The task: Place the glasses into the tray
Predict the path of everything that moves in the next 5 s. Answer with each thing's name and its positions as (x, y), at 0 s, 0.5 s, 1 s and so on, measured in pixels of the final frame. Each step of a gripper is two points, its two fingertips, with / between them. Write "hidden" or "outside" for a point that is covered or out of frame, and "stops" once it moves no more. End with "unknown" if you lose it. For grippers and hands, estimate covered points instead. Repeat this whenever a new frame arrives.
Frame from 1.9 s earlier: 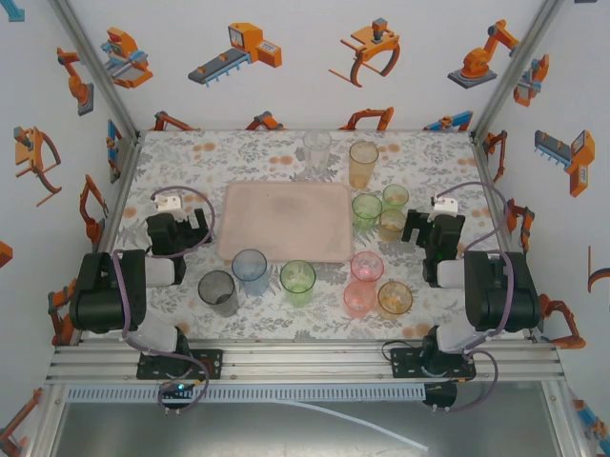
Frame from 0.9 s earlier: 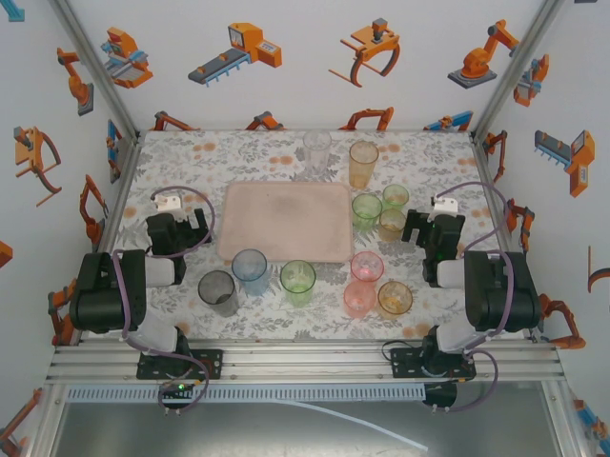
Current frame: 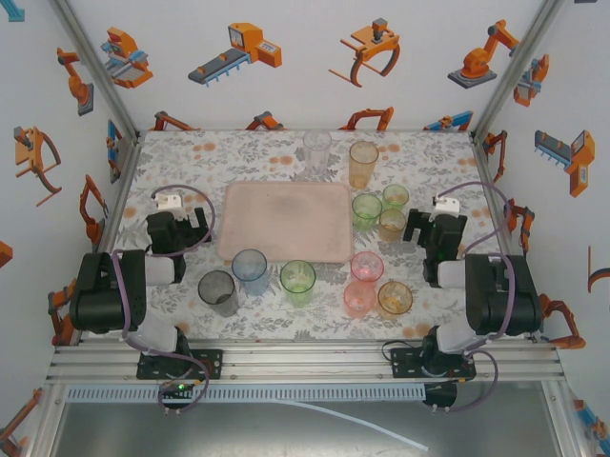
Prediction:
blue glass: (251, 271) (251, 271) (251, 271) (251, 271) (251, 271) (251, 271) (251, 271) (251, 271) (251, 271) (246, 261) (241, 249)
robot's left gripper: (173, 215)/(204, 212) (167, 202)/(200, 200) (163, 199)/(197, 197) (159, 198)/(195, 203) (180, 216)/(209, 235) (215, 220)/(236, 247) (239, 231)/(253, 255) (250, 235)/(260, 251) (256, 241)/(262, 251) (258, 245)/(260, 247) (257, 239)/(258, 241)
robot's right gripper: (418, 214)/(451, 220) (433, 198)/(467, 206) (449, 191)/(485, 206) (435, 196)/(466, 208) (394, 215)/(423, 219) (396, 233)/(422, 238) (393, 231)/(420, 236) (394, 235)/(420, 240) (391, 231)/(417, 237) stops

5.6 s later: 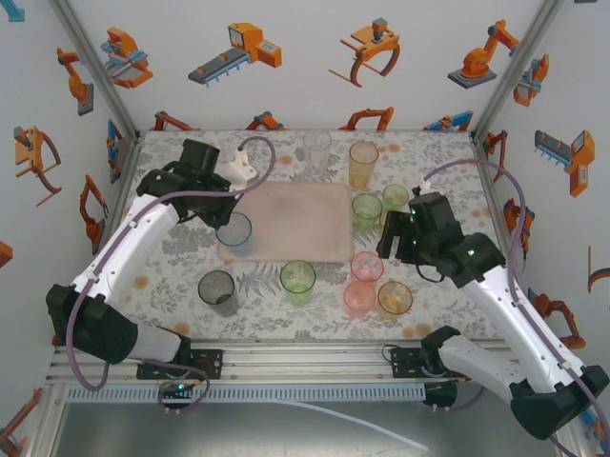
robot's left gripper: (236, 208)/(238, 210) (231, 198)/(233, 200) (231, 202)/(233, 203) (230, 208)/(232, 209) (221, 204)/(234, 212) (207, 188)/(226, 200) (204, 241)/(218, 258) (205, 267)/(216, 282) (210, 262)/(219, 276) (216, 268)/(221, 277) (217, 271)/(219, 274)

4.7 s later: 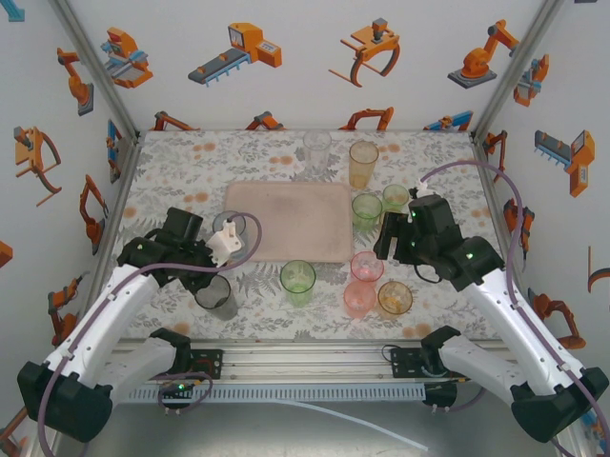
smoky grey glass: (216, 297) (213, 296) (219, 288) (233, 269) (252, 226) (250, 190) (239, 182) (235, 185) (234, 196) stops
robot's left gripper: (217, 269)/(220, 274) (216, 270)/(218, 273) (221, 262)/(223, 265) (234, 242)/(236, 245) (252, 202)/(254, 205) (255, 163)/(258, 166) (231, 155)/(234, 156) (229, 160)/(232, 161) (228, 172)/(231, 173) (229, 175)/(232, 177) (227, 176)/(236, 180)

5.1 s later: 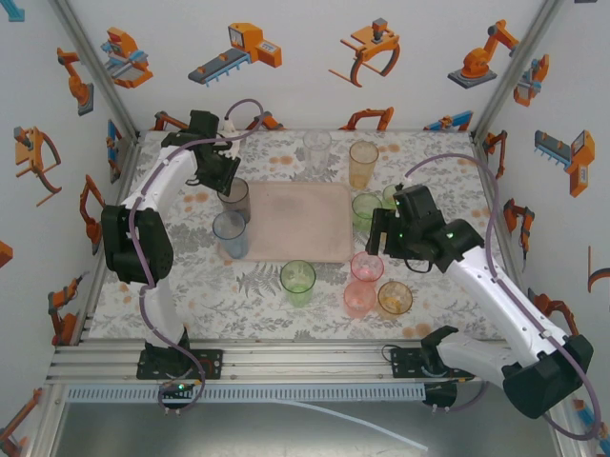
robot's left gripper: (227, 176)/(236, 180) (218, 163)/(236, 172) (182, 149)/(213, 165) (171, 187)/(207, 204) (175, 199)/(210, 216) (171, 200)/(208, 215) (184, 208)/(213, 217) (190, 204)/(218, 212) (173, 196)/(206, 207) (167, 209)/(201, 221) (167, 214)/(201, 226)
robot's right gripper: (375, 231)/(401, 235) (377, 225)/(403, 228) (362, 223)/(387, 221) (319, 247)/(340, 239) (305, 250)/(324, 243) (300, 253)/(318, 247) (299, 253)/(316, 247) (299, 254)/(314, 249) (301, 257)/(310, 253) (302, 252)/(305, 251) (304, 250)/(304, 250)

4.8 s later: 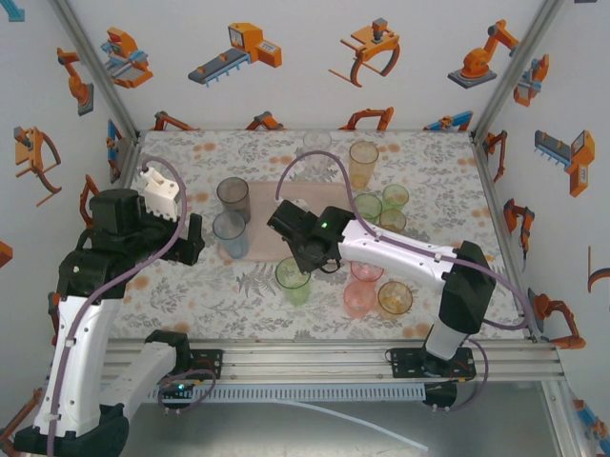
tall green glass: (294, 280) (293, 270) (297, 232) (290, 201) (275, 183) (269, 178) (263, 178) (260, 177) stops
robot's left gripper: (168, 215)/(202, 227) (165, 214)/(201, 225) (166, 214)/(201, 225) (168, 212)/(202, 223) (170, 211)/(204, 221) (172, 209)/(205, 218) stops
robot's right gripper: (304, 251)/(304, 251) (302, 245)/(302, 245) (311, 204)/(311, 204) (303, 173)/(303, 173) (289, 159)/(289, 159) (281, 153)/(281, 153) (276, 153)/(276, 153) (273, 155)/(273, 155) (273, 155)/(273, 155) (272, 155)/(275, 155) (267, 151)/(274, 150)

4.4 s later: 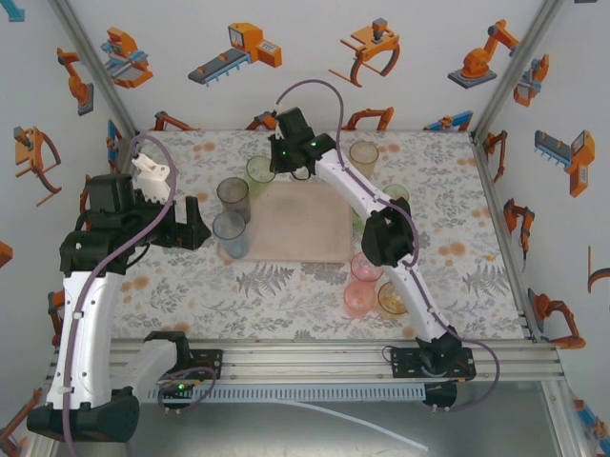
tall green glass: (260, 176) (257, 176) (253, 175) (247, 174) stops
robot's left gripper: (174, 209)/(205, 215) (174, 209)/(205, 214) (173, 208)/(204, 213) (173, 207)/(204, 212) (172, 207)/(203, 211) (164, 207)/(199, 213) (159, 220)/(197, 232) (162, 229)/(200, 240) stops
robot's right gripper: (272, 155)/(275, 155) (268, 152)/(274, 151) (266, 152)/(273, 152) (260, 149)/(272, 149) (254, 143)/(267, 144) (265, 135)/(278, 136) (337, 177)/(357, 176) (371, 234)/(387, 234) (364, 257)/(379, 255) (376, 211)/(394, 211) (377, 165)/(394, 166)

